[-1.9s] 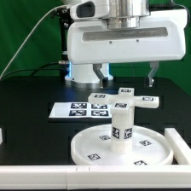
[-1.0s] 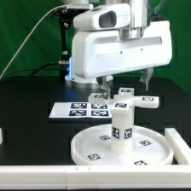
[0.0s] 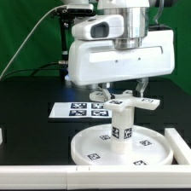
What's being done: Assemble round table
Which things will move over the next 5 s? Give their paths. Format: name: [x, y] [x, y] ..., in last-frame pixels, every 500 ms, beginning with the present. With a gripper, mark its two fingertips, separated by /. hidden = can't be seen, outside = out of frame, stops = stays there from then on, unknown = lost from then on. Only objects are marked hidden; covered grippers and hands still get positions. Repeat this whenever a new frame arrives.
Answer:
gripper: [113, 103]/[134, 100] [114, 102]/[136, 103] [116, 101]/[131, 105] [111, 91]/[138, 94] [109, 90]/[145, 88] [122, 96]/[147, 91] [119, 98]/[140, 92] [113, 105]/[135, 97] [115, 104]/[131, 100] [110, 103]/[132, 102] [112, 103]/[134, 104]

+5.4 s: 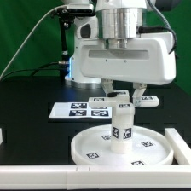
gripper: [115, 102]/[132, 105] [119, 101]/[128, 106] [113, 91]/[136, 95] [108, 90]/[141, 90] [110, 94]/[143, 89] [109, 96]/[141, 90] [107, 102]/[139, 97] [113, 101]/[133, 98] [119, 99]/[120, 99] [123, 89]/[123, 89] [110, 91]/[135, 86]

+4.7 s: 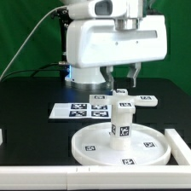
gripper: [114, 88]/[126, 86] [116, 93]/[141, 88] [115, 97]/[139, 92] [113, 100]/[137, 94] [110, 101]/[133, 95] [112, 100]/[131, 97] [113, 98]/[135, 100] [115, 97]/[134, 101] [119, 99]/[130, 105] [125, 98]/[124, 105] [128, 99]/[120, 105]

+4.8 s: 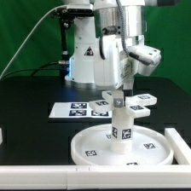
gripper: [127, 99]/[121, 105] [128, 99]/[120, 105] [128, 95]/[122, 103] [122, 88]/[130, 95] [112, 89]/[139, 92] [104, 96]/[138, 98] [106, 104]/[140, 106] [113, 104]/[135, 107] [116, 104]/[133, 109] [119, 103]/[129, 110] [117, 102]/[131, 111]

